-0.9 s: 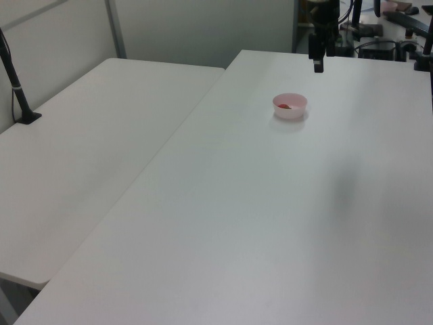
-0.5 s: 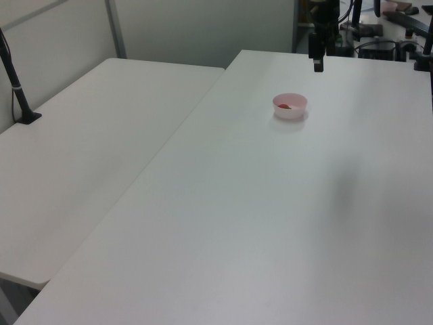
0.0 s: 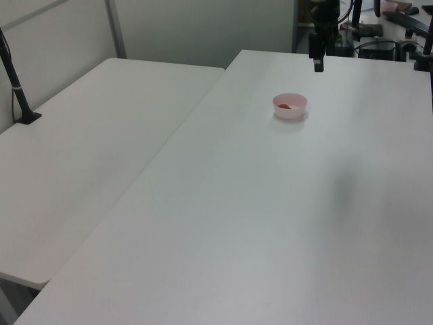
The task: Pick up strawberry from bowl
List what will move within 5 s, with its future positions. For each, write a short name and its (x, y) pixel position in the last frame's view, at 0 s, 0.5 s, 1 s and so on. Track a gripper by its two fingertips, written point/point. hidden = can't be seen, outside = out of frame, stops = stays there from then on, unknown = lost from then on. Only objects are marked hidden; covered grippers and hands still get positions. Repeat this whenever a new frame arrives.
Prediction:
red strawberry: (285, 110) (285, 110) (285, 110) (285, 110) (285, 110) (285, 110) (284, 109) (285, 109) (292, 96) (305, 81) (316, 86)
gripper: (331, 56)/(321, 71) (324, 64)/(315, 79) (317, 67)/(304, 79) (312, 74)/(294, 80) (309, 80)/(290, 81) (303, 93)/(285, 94) (298, 104)/(280, 105) (291, 112)/(278, 113) (292, 101)/(281, 102) (312, 81)/(303, 85) (319, 87)/(313, 92)

